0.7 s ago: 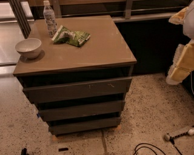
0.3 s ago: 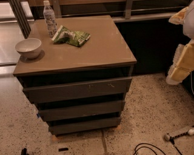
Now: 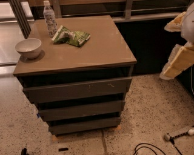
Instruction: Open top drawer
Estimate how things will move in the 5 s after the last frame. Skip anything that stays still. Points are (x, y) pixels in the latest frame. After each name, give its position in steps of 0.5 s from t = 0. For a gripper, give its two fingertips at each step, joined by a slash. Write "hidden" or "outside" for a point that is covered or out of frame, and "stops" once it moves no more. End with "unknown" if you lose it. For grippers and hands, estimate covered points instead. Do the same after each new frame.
robot gripper: (165, 28)/(162, 77) (143, 53)/(141, 71) (128, 68)/(128, 73) (121, 75)/(121, 77) (118, 78)/(118, 81) (111, 83)/(111, 86) (108, 86)/(109, 89) (108, 87)/(109, 90) (107, 77)/(110, 97) (106, 68)/(111, 104) (106, 69)/(111, 105)

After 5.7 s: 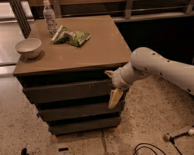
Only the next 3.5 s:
dark grey top drawer: (78, 88) (78, 88) (78, 88) (78, 88) (78, 88) (78, 90) (78, 92) (78, 95)
robot gripper: (105, 72)/(110, 107) (104, 73)/(109, 106) (103, 74)/(108, 105) (104, 75)/(108, 106) (104, 76)/(109, 107) (105, 79)/(111, 110) (106, 82)/(112, 112) (106, 86)/(114, 115)

